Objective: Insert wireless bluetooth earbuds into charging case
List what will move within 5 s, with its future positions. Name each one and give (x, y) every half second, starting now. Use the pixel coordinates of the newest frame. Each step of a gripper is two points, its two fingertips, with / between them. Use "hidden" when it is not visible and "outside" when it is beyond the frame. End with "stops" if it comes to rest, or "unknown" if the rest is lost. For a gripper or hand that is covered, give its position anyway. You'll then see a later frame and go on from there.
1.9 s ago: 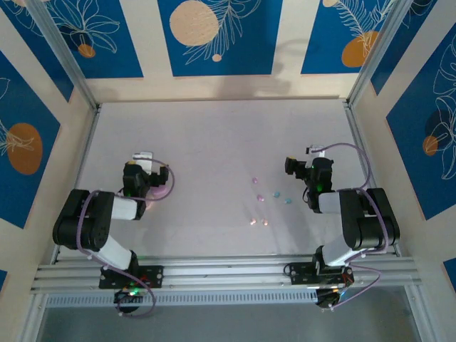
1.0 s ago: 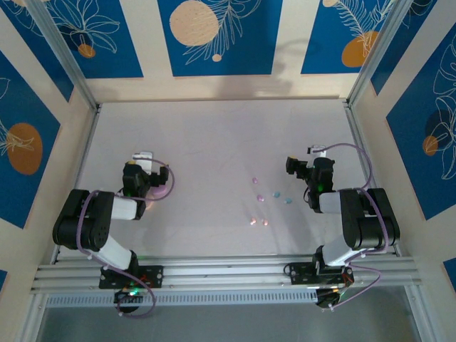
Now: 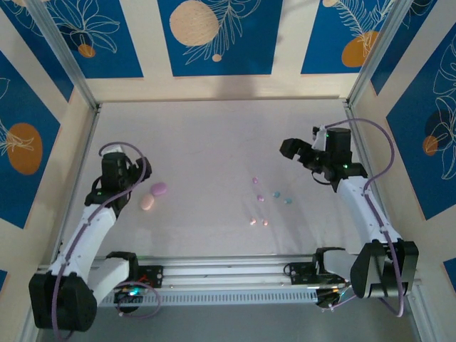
purple earbud charging case: (159, 190) (159, 190) (159, 190) (166, 190) (185, 192) (203, 195) (216, 202) (221, 204) (221, 204) (224, 197) (230, 185)
robot's left gripper: (119, 171)/(142, 162) (138, 183)/(156, 177) (146, 184)/(163, 179) (152, 187)/(169, 186) (159, 189)/(174, 189) (208, 196)/(221, 201) (210, 192)/(229, 201) (166, 183)/(188, 181) (161, 183)/(183, 181) (158, 183)/(181, 181) (177, 173)/(195, 172)
robot's right gripper: (289, 144)/(309, 154) (275, 160)/(294, 169) (272, 163)/(291, 172) (271, 166)/(290, 176) (271, 167)/(291, 177) (275, 168)/(295, 178) (276, 172)/(293, 177) (237, 208)/(245, 191) (232, 209)/(236, 191) (227, 202)/(229, 193) (231, 177)/(235, 168)

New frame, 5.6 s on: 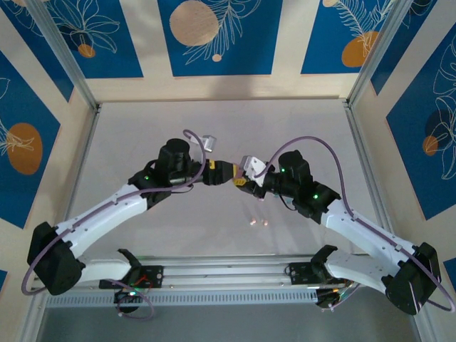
purple earbud charging case: (237, 171) (238, 169) (241, 164) (242, 163) (240, 164) (237, 167) stops
robot's left gripper: (226, 167)/(237, 169) (235, 166)/(237, 166) (237, 159)/(238, 158) (238, 159)/(239, 158) (232, 161)/(238, 161) (225, 162)/(233, 179) (231, 166)/(236, 181) (234, 166)/(237, 179) (236, 166)/(238, 178) stops
robot's right gripper: (239, 171)/(244, 162) (242, 172)/(250, 159) (245, 166)/(254, 152) (244, 161)/(250, 151) (241, 166)/(245, 157) (241, 165)/(242, 157) (241, 168)/(242, 160) (241, 168)/(243, 160) (242, 167)/(243, 159) (241, 168)/(243, 159) (243, 157)/(246, 148)

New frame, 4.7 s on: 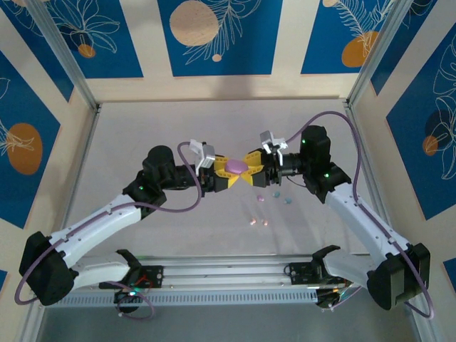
purple earbud charging case: (237, 167) (236, 168) (237, 169) (236, 169) (236, 170) (236, 169) (236, 168) (236, 167) (236, 166) (229, 167) (220, 169)
robot's left gripper: (236, 167)/(237, 176) (236, 170)/(238, 178) (236, 172)/(238, 180) (237, 169)/(239, 184) (238, 168)/(241, 183) (238, 171)/(240, 185) (239, 169)/(241, 182) (239, 170)/(241, 182) (239, 170)/(240, 179) (233, 172)/(236, 180) (223, 172)/(226, 181)
robot's right gripper: (241, 166)/(243, 156) (242, 157)/(245, 147) (240, 156)/(240, 154) (239, 158)/(239, 156) (238, 158)/(239, 155) (238, 156)/(239, 154) (238, 156)/(239, 153) (238, 154)/(239, 152) (238, 156)/(243, 145) (266, 130)/(278, 126) (265, 172)/(273, 175)

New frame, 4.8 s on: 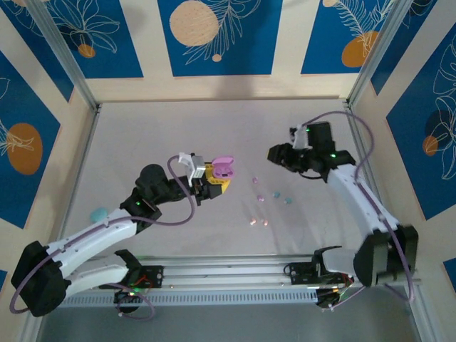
purple earbud charging case: (223, 167) (214, 172) (214, 173) (215, 173) (215, 172) (213, 172) (211, 170) (213, 171) (217, 170) stops
purple earbud: (261, 198) (261, 198) (261, 198) (261, 198) (260, 195) (251, 178) (244, 171) (240, 169) (230, 177) (227, 174) (225, 173)
robot's left gripper: (226, 171)/(229, 179) (217, 174)/(221, 183) (217, 175)/(221, 184) (218, 176)/(221, 184) (218, 175)/(221, 184) (215, 174)/(219, 183) (212, 172)/(216, 180) (214, 172)/(218, 180) (219, 171)/(222, 180) stops
robot's right gripper: (273, 153)/(281, 156) (258, 177)/(266, 179) (259, 189)/(267, 189) (263, 193)/(268, 192) (264, 193)/(268, 193) (250, 167)/(252, 169) (241, 160)/(241, 163) (242, 155)/(242, 157) (229, 164)/(230, 164) (227, 161)/(228, 160) (226, 160)/(227, 160)

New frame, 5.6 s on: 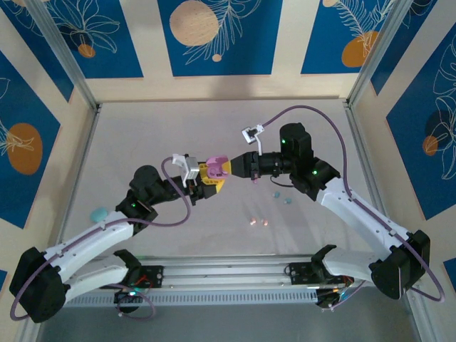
purple earbud charging case: (217, 167) (217, 167) (217, 167) (216, 167) (212, 166) (207, 165) stops
purple earbud: (224, 172) (223, 173) (222, 173) (221, 173) (217, 170) (213, 169) stops
purple earbud: (255, 180) (255, 180) (255, 180) (255, 180) (255, 180) (255, 180) (255, 180) (255, 183) (255, 188) (254, 192) (253, 196)
robot's left gripper: (221, 170)/(224, 179) (220, 170)/(224, 178) (221, 170)/(224, 179) (220, 169)/(224, 178) (215, 167)/(219, 176) (210, 167)/(214, 176) stops
robot's right gripper: (224, 159)/(226, 159) (224, 159)/(226, 159) (224, 160)/(228, 159) (225, 159)/(230, 158) (246, 154)/(252, 152) (269, 164)/(277, 168) (250, 164)/(259, 166) (253, 172)/(259, 173) (256, 187)/(262, 187) (253, 191)/(260, 192) (251, 190)/(258, 188)

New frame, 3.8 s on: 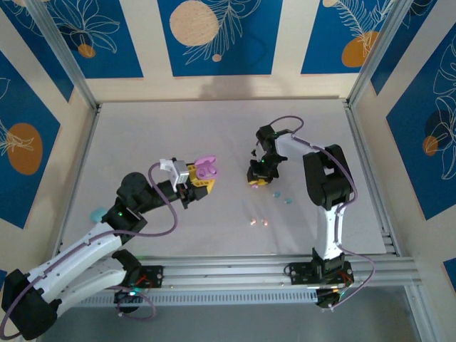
purple earbud: (255, 186) (254, 190) (253, 194) (252, 198) (252, 198) (254, 198) (245, 183) (239, 172) (234, 165) (220, 170) (211, 170)
robot's right gripper: (256, 181)/(263, 182) (253, 192)/(260, 193) (250, 187)/(258, 186) (251, 193)/(258, 191) (252, 193)/(258, 191) (254, 193)/(258, 192) (246, 175)/(249, 176) (236, 153)/(237, 156) (235, 149)/(235, 152) (220, 155)/(221, 156) (212, 157)/(214, 158)

